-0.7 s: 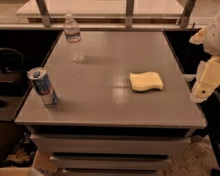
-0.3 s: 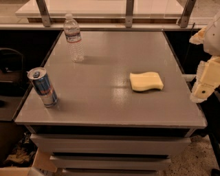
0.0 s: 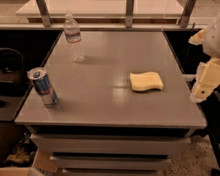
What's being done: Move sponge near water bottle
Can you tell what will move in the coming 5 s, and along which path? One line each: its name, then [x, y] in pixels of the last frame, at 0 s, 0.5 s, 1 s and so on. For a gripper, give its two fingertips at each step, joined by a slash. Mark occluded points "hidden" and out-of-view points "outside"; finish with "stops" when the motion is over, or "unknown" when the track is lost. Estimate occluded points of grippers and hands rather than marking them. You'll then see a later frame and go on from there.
yellow sponge: [146, 82] [146, 82] [146, 82] [146, 82] [146, 82] [146, 82] [146, 82] [149, 77] [156, 66] [155, 57] [141, 52]
robot gripper: [195, 100]/[190, 41] [187, 98]/[178, 44] [176, 96]/[165, 48] [166, 96]/[153, 55] [159, 98]/[147, 64] [154, 98]/[143, 70] [152, 93]/[144, 72] [153, 85]/[147, 68] [160, 75]/[154, 57] [159, 66]/[153, 49] [146, 59]/[138, 43]

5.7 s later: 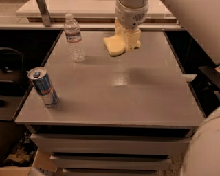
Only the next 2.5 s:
yellow sponge: [122, 44] [112, 48] [102, 52] [96, 56] [95, 59] [94, 63]
robot gripper: [129, 51]/[118, 36] [119, 54]/[109, 40] [109, 57]/[99, 44] [103, 60]/[92, 46] [103, 63]/[90, 46] [104, 67]/[87, 46]

